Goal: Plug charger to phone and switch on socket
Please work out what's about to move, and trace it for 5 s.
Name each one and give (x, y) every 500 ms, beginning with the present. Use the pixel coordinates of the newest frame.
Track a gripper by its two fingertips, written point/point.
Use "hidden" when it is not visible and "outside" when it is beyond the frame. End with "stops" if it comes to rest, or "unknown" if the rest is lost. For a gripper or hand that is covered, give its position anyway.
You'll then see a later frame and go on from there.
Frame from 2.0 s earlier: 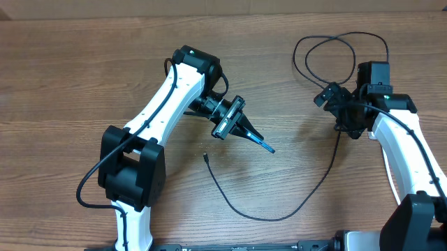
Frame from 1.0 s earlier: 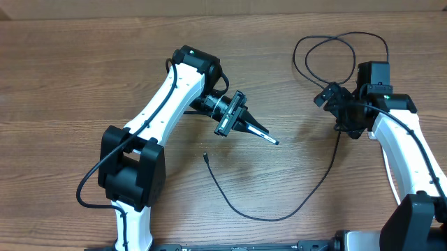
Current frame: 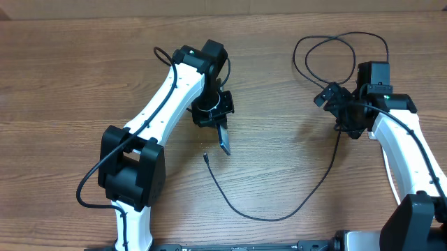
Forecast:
Galaxy smartphone: (223, 133) (213, 124) (206, 118) (197, 111) (178, 106) (160, 98) (152, 96) stops
black charger cable: (335, 102) (335, 102) (335, 102) (335, 102) (335, 102) (335, 102) (335, 102) (335, 102) (336, 101) (343, 94) (346, 93)
robot's left gripper: (224, 126)/(225, 126) (218, 119)/(219, 119) (214, 117)/(214, 117) (201, 109)/(202, 109) (180, 104)/(180, 104) (167, 98)/(167, 98) (155, 95)/(155, 95) stops
robot's right gripper: (317, 101)/(341, 123) (318, 91)/(341, 113) (289, 110)/(302, 118) (241, 147)/(249, 146) (225, 176)/(240, 170) (204, 171)/(219, 163) (204, 163)/(210, 160) (204, 161)/(212, 157) (211, 159)/(211, 159) (259, 129)/(259, 129) (261, 138)/(266, 138)

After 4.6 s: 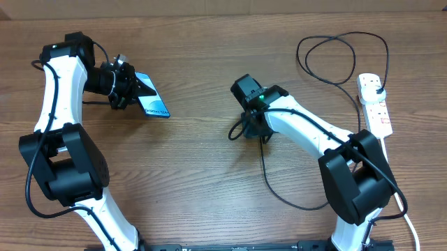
Galaxy smartphone: (150, 95) (150, 95) (150, 95) (150, 95) (150, 95) (150, 95) (150, 95) (150, 94) (151, 93) (156, 91) (170, 88)
robot's left gripper: (155, 94)/(155, 94) (155, 94)/(155, 94) (155, 94)/(155, 94) (155, 94)/(155, 94) (154, 94)/(155, 94) (154, 94)/(155, 94) (154, 94)/(154, 93) (154, 94)/(154, 93) (155, 93)/(156, 92) (166, 86)/(166, 86) (184, 85)/(184, 85)
robot's right gripper: (261, 131)/(261, 131) (262, 141)/(268, 140) (260, 141)/(266, 140) (261, 143)/(266, 143) (259, 142)/(264, 141) (259, 141)/(259, 141) (259, 141)/(259, 141) (256, 141)/(262, 140) (258, 141)/(258, 141) (244, 137)/(244, 137) (238, 157)/(238, 157)

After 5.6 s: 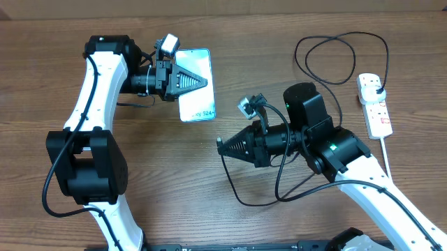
robot's right gripper: (221, 150)/(221, 150) (212, 142)/(212, 142) (207, 140)/(207, 140) (206, 135)/(206, 135) (206, 132)/(206, 132) (206, 131)/(206, 131) (206, 130)/(206, 130) (206, 130)/(206, 130) stops

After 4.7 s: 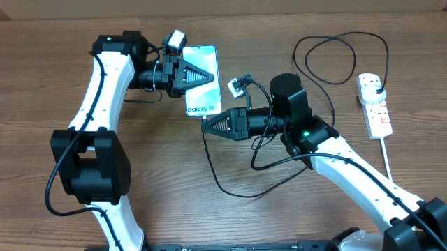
Galaxy smartphone: (202, 81) (202, 81) (202, 81) (202, 81) (200, 82) (192, 83) (187, 86) stops
black charger cable: (325, 92) (325, 92) (325, 92) (325, 92) (329, 93) (336, 94) (347, 94) stops
robot's left gripper: (213, 78)/(213, 77) (213, 78)/(213, 78) (213, 79)/(213, 79) (213, 79)/(213, 78) (214, 80)/(214, 80) (206, 79)/(206, 79) (198, 84)/(198, 84) stops
robot's right gripper: (205, 127)/(205, 127) (205, 128)/(205, 128) (206, 127)/(206, 127) (208, 126)/(208, 126) (212, 122)/(212, 122) (224, 135)/(224, 135) (268, 151)/(268, 151) (275, 149)/(275, 149) (280, 143)/(280, 143) (275, 147)/(281, 148) (277, 149)/(278, 149)

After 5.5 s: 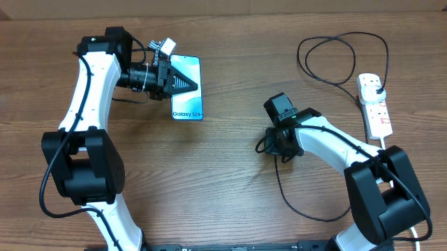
Galaxy smartphone: (186, 88) (189, 84) (191, 81) (194, 77) (200, 79) (204, 81) (205, 81) (209, 80) stops
black charger cable: (351, 95) (347, 94) (344, 93) (340, 93) (335, 92) (331, 91) stops
robot's left gripper: (196, 87)/(196, 86) (196, 87)/(196, 86) (197, 84)/(197, 84) (206, 75)/(206, 75) (215, 78)/(215, 78) (215, 78)/(215, 78) (216, 78)/(216, 78) (221, 78)/(221, 77) stops
robot's right gripper: (278, 151)/(278, 151) (277, 151)/(277, 151) (271, 155)/(271, 155) (236, 141)/(236, 141) (222, 137)/(222, 137) (213, 134)/(213, 134) (212, 130)/(212, 130) (211, 127)/(211, 127) (211, 126)/(211, 126) stops

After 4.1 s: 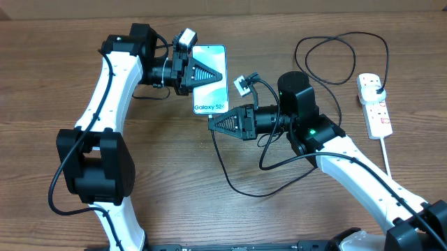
Galaxy smartphone: (210, 79) (210, 79) (209, 78) (206, 77) (204, 77) (198, 80) (193, 82) stops
black charger cable: (330, 91) (329, 91) (328, 91) (328, 91) (330, 91) (341, 93) (351, 96) stops
robot's left gripper: (221, 77)/(221, 77) (221, 76)/(221, 76) (221, 75)/(221, 75) (217, 74)/(217, 73) (217, 73)/(217, 73) (205, 78)/(206, 78) (202, 83)/(203, 82) stops
robot's right gripper: (211, 125)/(211, 125) (212, 123)/(212, 123) (212, 122)/(212, 122) (212, 119)/(212, 119) (213, 118)/(213, 118) (244, 146)/(244, 146) (282, 149)/(282, 149) (281, 155)/(287, 155) (275, 159)/(289, 161) (279, 161)/(285, 161) (279, 159)/(283, 160)

